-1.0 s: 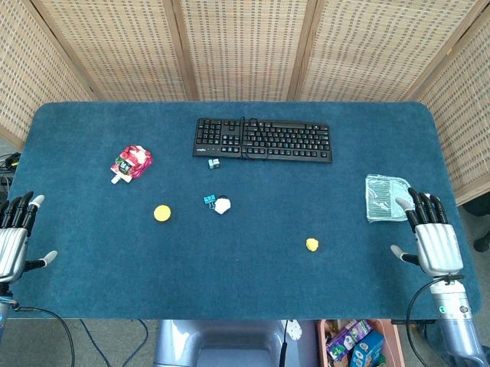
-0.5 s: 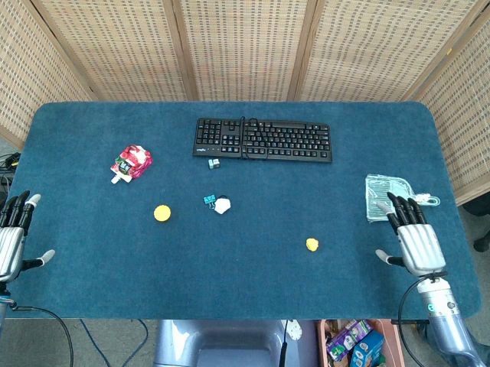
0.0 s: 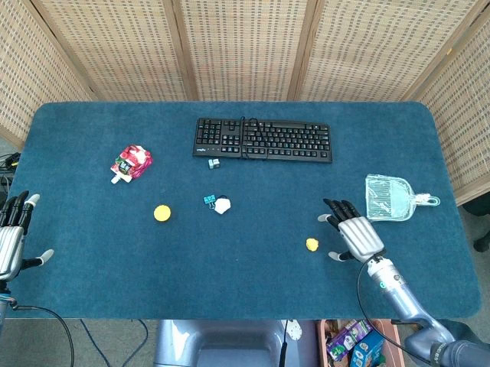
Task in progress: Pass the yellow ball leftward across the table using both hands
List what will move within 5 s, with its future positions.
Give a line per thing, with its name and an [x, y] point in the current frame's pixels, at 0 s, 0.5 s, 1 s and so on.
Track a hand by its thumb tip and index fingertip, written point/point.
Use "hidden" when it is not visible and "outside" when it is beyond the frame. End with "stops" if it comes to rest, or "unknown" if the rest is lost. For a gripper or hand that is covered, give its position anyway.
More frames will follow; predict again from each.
small yellow ball: [312, 245] [312, 245] [312, 245] [312, 245] [300, 240] [255, 242] [230, 252] [226, 254] stops
left hand: [52, 251]/[38, 196] [52, 251]/[39, 196] [53, 251]/[40, 196] [54, 251]/[41, 196] [54, 251]/[41, 196] [53, 251]/[40, 196] [53, 251]/[41, 196] [54, 250]/[41, 195] [54, 250]/[41, 195] [63, 246]/[64, 191] [121, 245]/[148, 201]
right hand: [330, 254]/[319, 219] [317, 253]/[308, 229] [314, 253]/[306, 233] [314, 252]/[308, 236] [304, 248]/[296, 232] [260, 249]/[249, 236] [237, 258]/[220, 248] [233, 260]/[216, 250] [235, 257]/[217, 246] [299, 229]/[279, 195] [383, 240]/[386, 193]

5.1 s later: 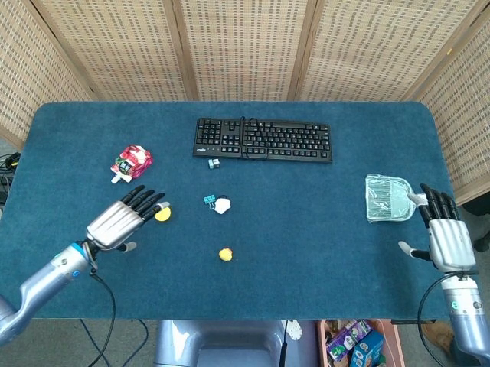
small yellow ball: [226, 255] [226, 255] [226, 255] [226, 255] [226, 255] [227, 250] [186, 213] [165, 211] stops
left hand: [135, 245]/[168, 204] [196, 255]/[232, 229] [211, 260]/[243, 239] [217, 261]/[241, 245] [220, 261]/[240, 248] [220, 258]/[240, 244] [182, 221]/[195, 206] [162, 219]/[171, 204] [159, 220]/[168, 205] [159, 220]/[170, 200] [159, 219]/[177, 189]
right hand: [400, 244]/[409, 196] [414, 248]/[426, 197] [420, 245]/[433, 196] [420, 245]/[435, 195] [420, 245]/[436, 195] [420, 245]/[436, 195] [417, 247]/[430, 196] stops

